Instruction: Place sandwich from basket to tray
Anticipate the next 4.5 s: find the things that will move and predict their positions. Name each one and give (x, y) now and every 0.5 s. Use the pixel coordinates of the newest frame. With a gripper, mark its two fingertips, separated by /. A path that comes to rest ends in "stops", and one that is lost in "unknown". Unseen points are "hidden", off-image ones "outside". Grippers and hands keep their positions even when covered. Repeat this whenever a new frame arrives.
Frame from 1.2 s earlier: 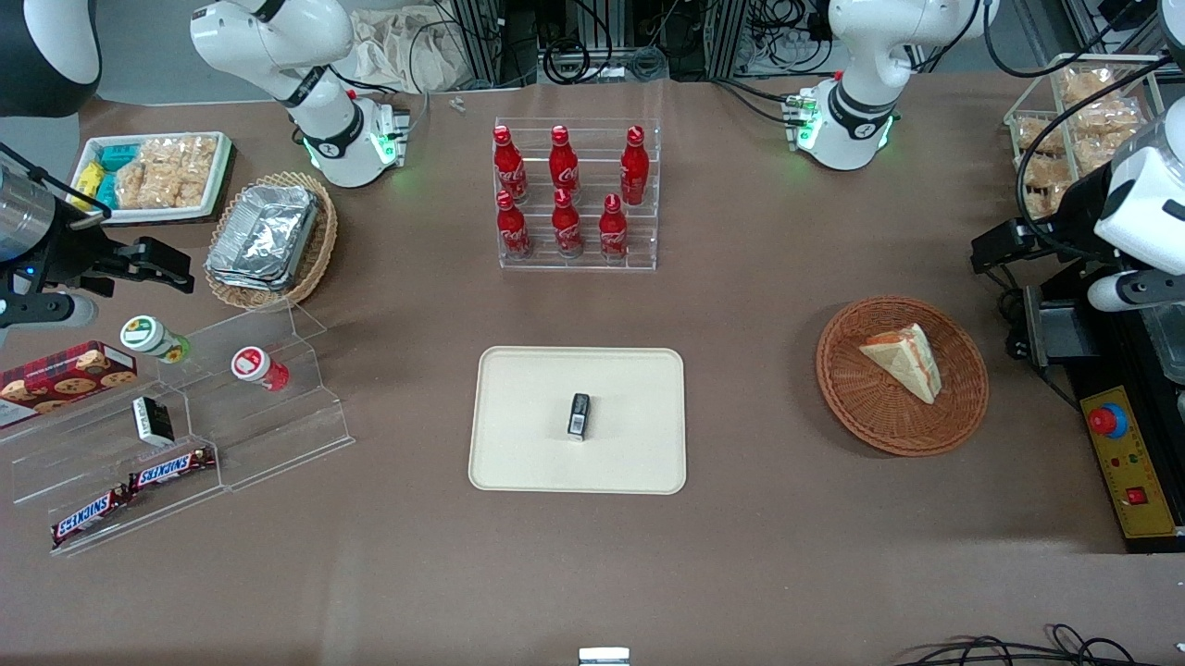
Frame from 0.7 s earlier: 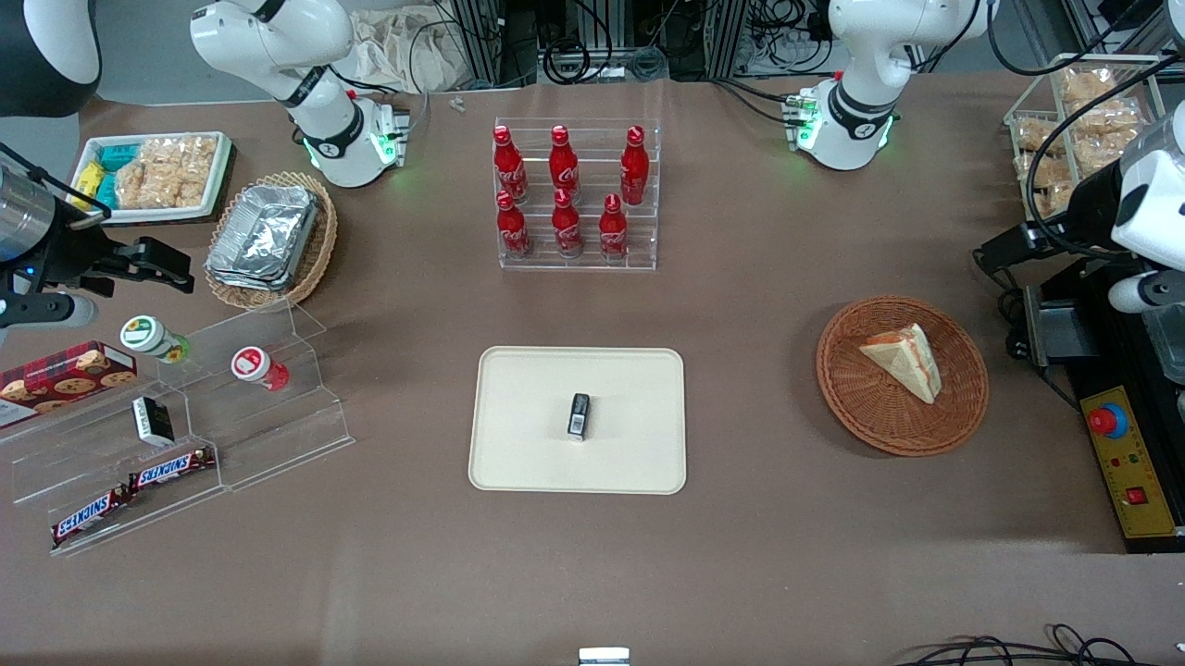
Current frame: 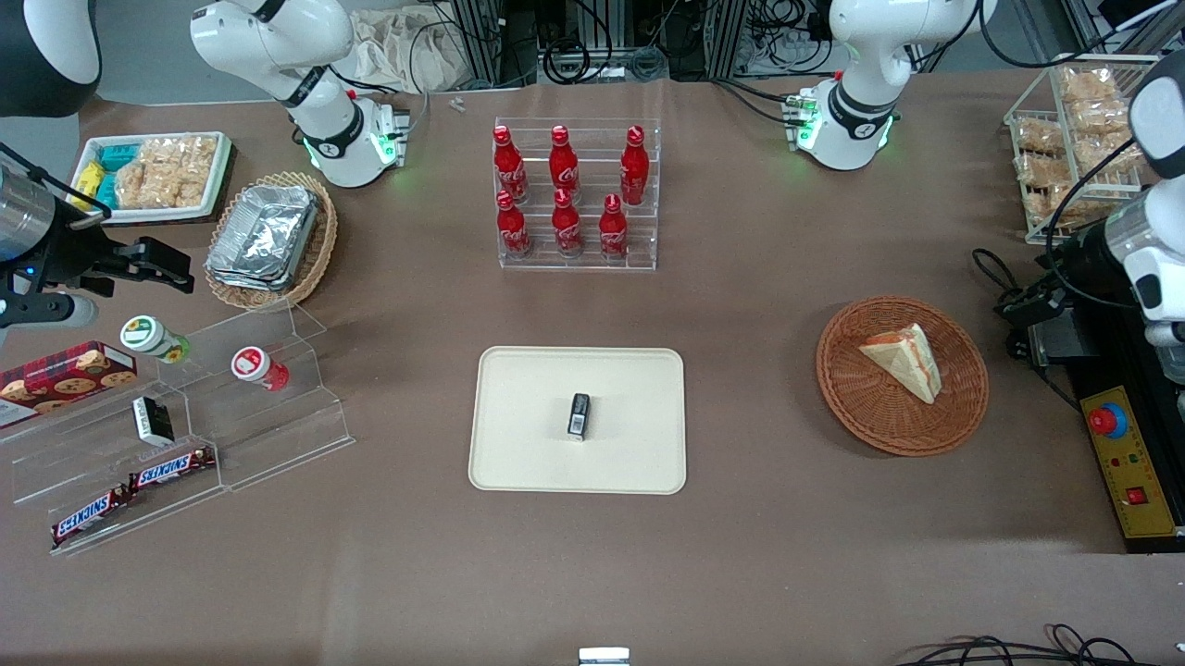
triangular sandwich: (905, 361) (905, 361) (905, 361) (898, 367) (834, 378) (695, 394) (660, 410) stops
right gripper: (1000, 302)/(1005, 318) (942, 346)/(942, 365) (912, 358)/(900, 378) (900, 357)/(883, 377) (840, 365)/(820, 376) (708, 388)/(679, 385) (674, 408)/(645, 403) (708, 405)/(677, 397) (811, 371)/(787, 372) (896, 318)/(881, 326)

